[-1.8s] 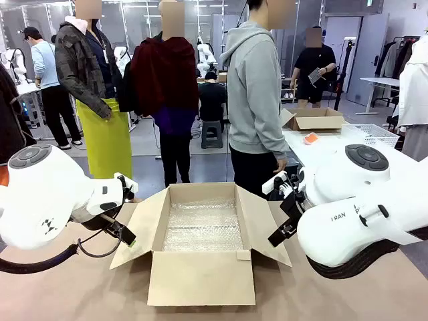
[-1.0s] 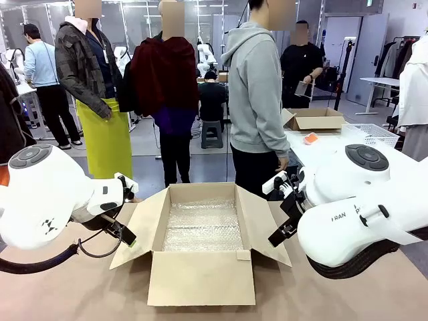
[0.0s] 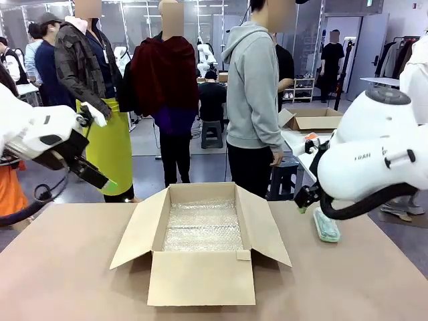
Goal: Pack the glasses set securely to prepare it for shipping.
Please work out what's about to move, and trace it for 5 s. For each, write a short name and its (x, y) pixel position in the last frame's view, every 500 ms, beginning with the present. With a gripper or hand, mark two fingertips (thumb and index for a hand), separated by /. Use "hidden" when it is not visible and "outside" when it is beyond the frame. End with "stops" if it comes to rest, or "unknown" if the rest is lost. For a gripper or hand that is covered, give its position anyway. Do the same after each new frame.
green glasses case: (326, 225) (326, 225) (326, 225) (326, 225) (326, 225) (326, 225) (326, 225) (328, 221) (331, 214) (334, 208) (321, 200)
pink glasses case: hidden hidden hidden hidden hidden (302, 112) (299, 111) (295, 111) (292, 112) (290, 112) (286, 117)
hand on the left: (280, 162)/(272, 165) (310, 138)/(308, 144) outside outside (335, 98)/(336, 104) (318, 101)/(318, 108) (304, 103)/(301, 110) (301, 103)/(298, 110) (299, 104)/(297, 111) (297, 104)/(296, 112) (296, 108)/(294, 117)
hand on the right: outside outside (300, 134)/(309, 131) (300, 127)/(308, 126) (301, 120)/(307, 121) (297, 115)/(301, 119) (291, 112)/(295, 117) (288, 111)/(293, 116) (287, 112)/(292, 116) (286, 112)/(290, 116) outside
robot's left gripper: (115, 189)/(99, 173) (105, 173)/(92, 155) stops
robot's right gripper: (327, 202)/(300, 211) (342, 194)/(312, 198) (341, 194)/(312, 194) (341, 207)/(312, 205) (341, 214)/(313, 213) (337, 219)/(310, 216) (341, 230)/(314, 226) (334, 231)/(319, 229) (336, 230)/(317, 227) (339, 216)/(320, 216) (335, 206)/(318, 210)

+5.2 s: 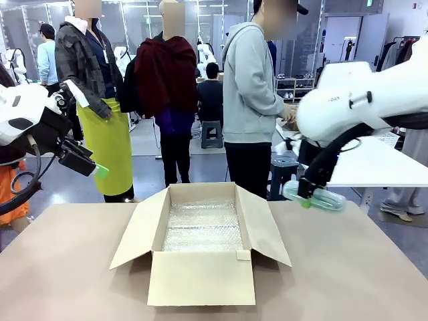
green glasses case: (314, 197) (250, 194) (215, 205) (204, 220) (205, 227) stops
pink glasses case: (284, 119) hidden hidden hidden hidden (319, 176) (320, 201) (327, 224) (329, 229) stops
hand on the left: (295, 110)/(293, 119) outside outside outside outside outside (321, 190)/(310, 209) (332, 211)/(317, 228) (314, 204)/(300, 217) (287, 189)/(276, 197) (276, 175)/(266, 180)
robot's right gripper: (319, 200)/(306, 207) (254, 195)/(247, 205) (216, 206)/(212, 217) (205, 220)/(201, 230) (206, 218)/(200, 230) (207, 213)/(200, 227) (207, 215)/(201, 229) (206, 212)/(200, 226) (225, 192)/(217, 204) (271, 188)/(255, 199) (331, 207)/(305, 211)

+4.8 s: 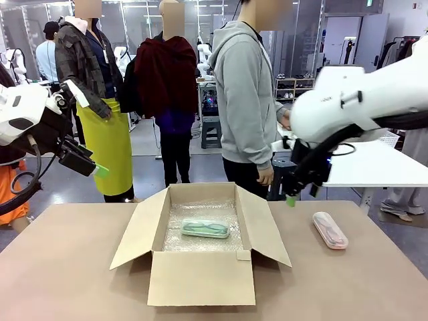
pink glasses case: (330, 231) (330, 231) (330, 231) (330, 231) (330, 231) (330, 231) (330, 231) (331, 220) (325, 200) (292, 189) (246, 183)
hand on the left: (272, 180)/(262, 185) (283, 167)/(273, 173) (294, 154)/(284, 160) (313, 152)/(309, 159) (320, 159)/(318, 166) (319, 161)/(318, 168) (320, 160)/(318, 168) (320, 160)/(318, 169) (320, 160)/(318, 169) (315, 155)/(310, 163) outside
hand on the right: (289, 128)/(295, 124) outside outside (298, 123)/(304, 124) (297, 125)/(305, 120) outside outside outside outside outside outside
robot's right gripper: (314, 198)/(291, 205) (342, 215)/(313, 216) (344, 220)/(316, 221) (341, 218)/(314, 219) (338, 229)/(312, 229) (337, 232)/(312, 232) (331, 234)/(319, 234) (336, 228)/(318, 227) (333, 201)/(316, 201) (298, 192)/(286, 197) (246, 183)/(238, 190)

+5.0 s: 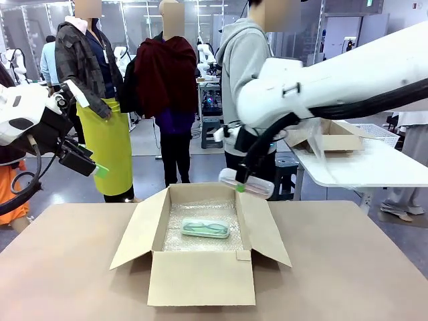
pink glasses case: (246, 183) (216, 196) (204, 209) (205, 223) (204, 236) (204, 239) stops
hand on the left: outside (322, 37)/(325, 41) outside outside (310, 68)/(310, 78) outside (317, 88)/(318, 94) outside outside (298, 98)/(298, 103) (297, 98)/(296, 103)
robot's right gripper: (246, 183)/(238, 190) (211, 193)/(207, 202) (204, 211)/(201, 220) (205, 221)/(202, 230) (203, 234)/(201, 243) (203, 237)/(201, 247) (203, 231)/(200, 244) (203, 221)/(199, 236) stops

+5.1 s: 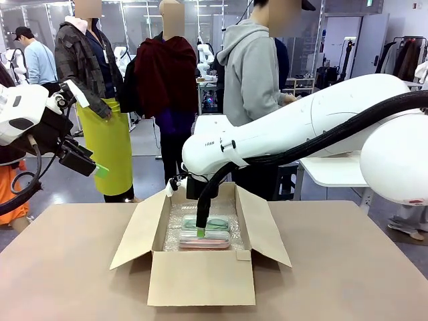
hand on the left: (296, 98)/(296, 103) outside (318, 123)/(314, 132) outside outside outside outside outside outside outside outside
robot's left gripper: (106, 174)/(93, 156) (108, 179)/(93, 166) (111, 193)/(94, 191) (118, 201)/(104, 208) (124, 211)/(109, 220) (127, 212)/(112, 220) (126, 212)/(111, 221) (124, 219)/(110, 232) (130, 227)/(119, 244) (135, 226)/(126, 244) (135, 221)/(131, 234)
robot's right gripper: (204, 221)/(200, 235) (207, 204)/(202, 218) (234, 176)/(223, 189) (280, 167)/(264, 179) (321, 181)/(300, 193) (326, 182)/(305, 193) stops

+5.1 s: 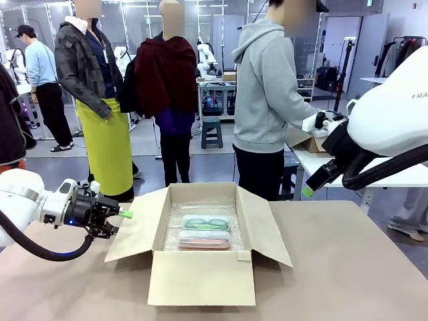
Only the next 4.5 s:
green glasses case: (206, 223) (206, 223) (206, 223) (207, 223) (204, 224) (189, 225) (159, 227) (127, 227) (93, 228) (86, 229)
pink glasses case: (204, 240) (204, 240) (204, 240) (205, 241) (202, 241) (186, 243) (154, 245) (118, 245) (82, 245) (74, 246)
open cardboard box lined with bubble wrap: (202, 239) (202, 239) (202, 240) (203, 240) (200, 241) (181, 242) (146, 245) (110, 245) (73, 245) (65, 247)
robot's left gripper: (134, 220)/(130, 232) (131, 219)/(130, 221) (131, 219)/(131, 219) (131, 219)/(131, 220) (131, 219)/(131, 220) (112, 221)/(112, 222) (77, 221)/(77, 221) (37, 223)/(37, 224) outside outside

